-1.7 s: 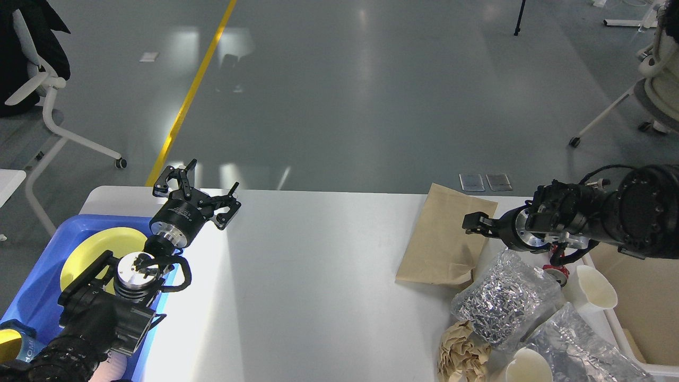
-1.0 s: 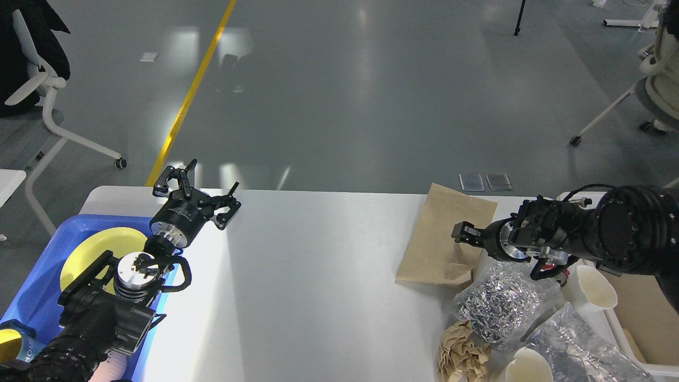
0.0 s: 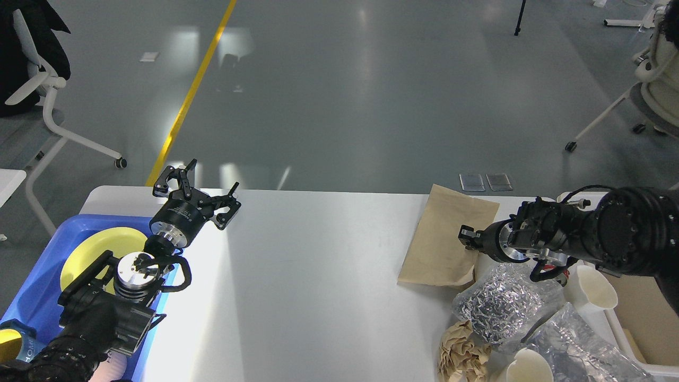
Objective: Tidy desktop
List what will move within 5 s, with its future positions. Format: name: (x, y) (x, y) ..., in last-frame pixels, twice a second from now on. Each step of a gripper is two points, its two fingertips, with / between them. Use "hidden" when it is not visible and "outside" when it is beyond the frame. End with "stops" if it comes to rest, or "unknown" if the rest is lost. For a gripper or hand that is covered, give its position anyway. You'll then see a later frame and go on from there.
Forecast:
brown paper bag: (447, 239) (449, 223) (457, 203) (479, 212) (629, 200) (652, 224) (654, 252) hidden hidden hidden hidden
robot's right gripper: (473, 241)/(473, 241) (467, 227)/(467, 227) (474, 194)/(474, 194) (516, 189)/(516, 189) (669, 194)/(669, 194) outside (667, 245)/outside (652, 219)/outside (563, 118)/(602, 141) (469, 177)/(516, 193) (454, 214)/(503, 225)

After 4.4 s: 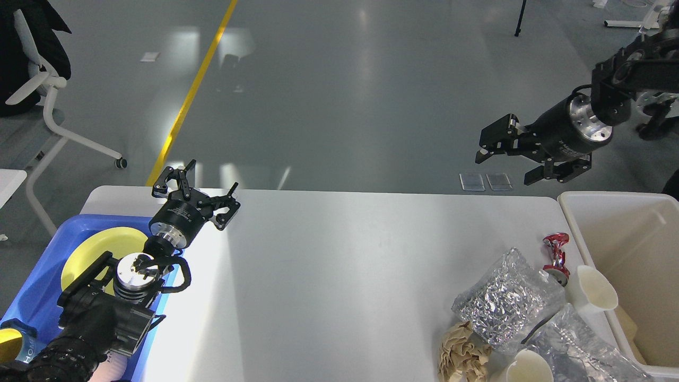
crushed red can: (556, 258) (556, 258) (556, 258) (556, 258) (556, 258) (556, 258) (556, 258) (557, 258) (549, 256) (544, 254) (535, 207)
white paper cup: (590, 291) (590, 291) (590, 291) (590, 291) (591, 293) (592, 295) (595, 300) (598, 303) stops
robot's right gripper: (478, 160)/(522, 178) (451, 215)/(500, 225) (525, 201)/(569, 217) (548, 219)/(588, 236) (537, 234)/(578, 244) (543, 248)/(585, 255) (540, 257)/(582, 263) (553, 263)/(563, 265) (549, 255)/(549, 255) (544, 250)/(544, 250) (541, 185)/(541, 185)

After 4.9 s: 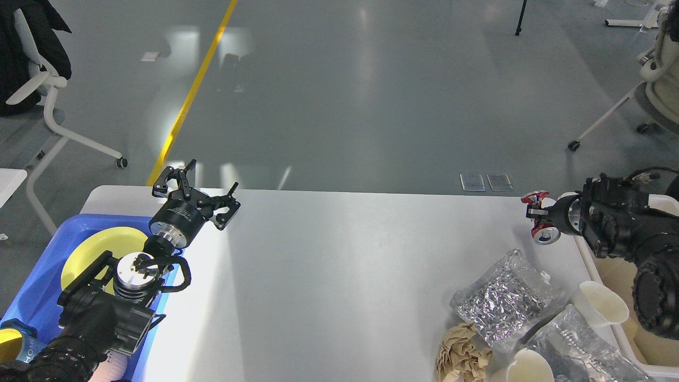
crushed red can: (541, 218) (508, 159) (490, 143) (511, 202) (619, 220) (666, 259) hidden hidden hidden hidden hidden
robot's right gripper: (541, 203)/(541, 203) (511, 124)/(511, 124) (489, 134)/(489, 134) (500, 212)/(500, 212) (626, 206)/(626, 206) outside (661, 257)/outside (632, 187)/(673, 215) (532, 106)/(568, 133) (466, 189)/(515, 203) (582, 232)/(628, 258)

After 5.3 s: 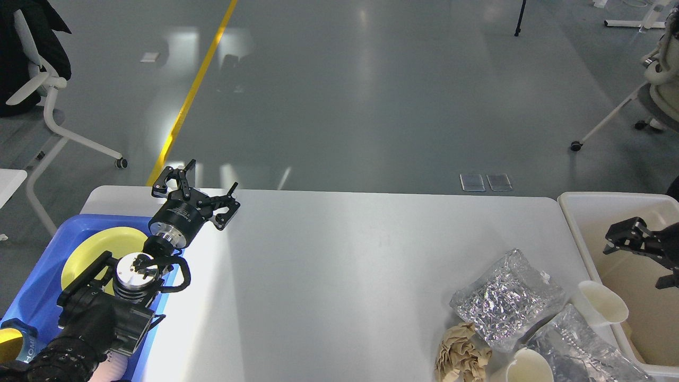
white paper cup: (598, 305) (598, 305) (598, 305) (598, 304) (596, 304) (574, 260) (533, 177) (453, 164) (554, 190) (657, 232) (657, 265)
robot's right gripper: (628, 264)/(676, 297) (604, 297)/(642, 337) (597, 300)/(635, 337) (606, 308)/(610, 313) (610, 320)/(610, 320) (610, 300)/(610, 300) (554, 177)/(554, 177) (465, 169)/(465, 169) (576, 198)/(576, 198) outside (658, 259)/outside

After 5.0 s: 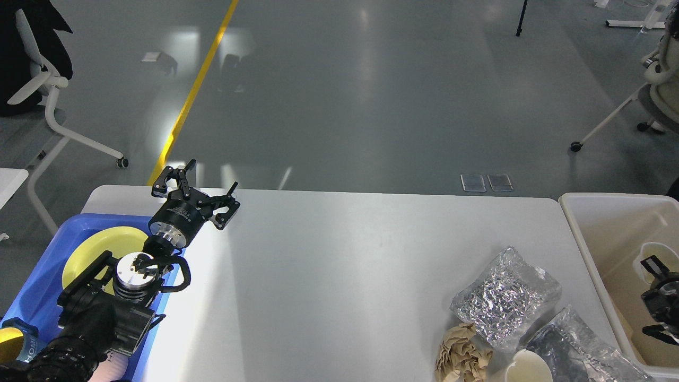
crinkled silver foil bag: (505, 298) (505, 298) (505, 298) (505, 298) (505, 298) (502, 297) (504, 297) (507, 295) (515, 287) (517, 252) (498, 177)
smoother silver foil bag: (584, 354) (584, 354) (584, 354) (584, 354) (583, 354) (581, 354) (581, 356) (585, 356) (597, 349) (606, 311) (603, 217)
robot's right gripper: (657, 260)/outside (651, 247)/outside (579, 111)/(609, 142) (456, 145)/(499, 164) (515, 202)/(560, 221) (548, 286)/(586, 320) (521, 309)/(556, 339) (541, 329)/(541, 329) (540, 325)/(540, 325) (559, 261)/(559, 261) (524, 166)/(524, 166)

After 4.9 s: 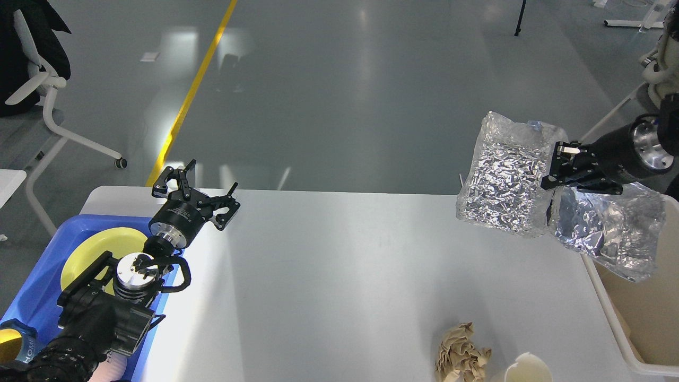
crinkled silver foil bag: (509, 175) (469, 180) (541, 195) (579, 221) (614, 246) (610, 265) (607, 276) stops
smoother silver foil bag: (608, 226) (589, 191) (635, 234) (645, 276) (653, 316) (641, 327) (634, 333) stops
robot's right gripper: (540, 178)/(540, 178) (507, 168)/(507, 168) (627, 201)/(627, 201) (669, 237)/(669, 237) (653, 241)/outside (605, 194)/(643, 221) (518, 116)/(555, 140) (449, 193)/(498, 203) (533, 291)/(580, 318) (516, 349)/outside (525, 370)/outside

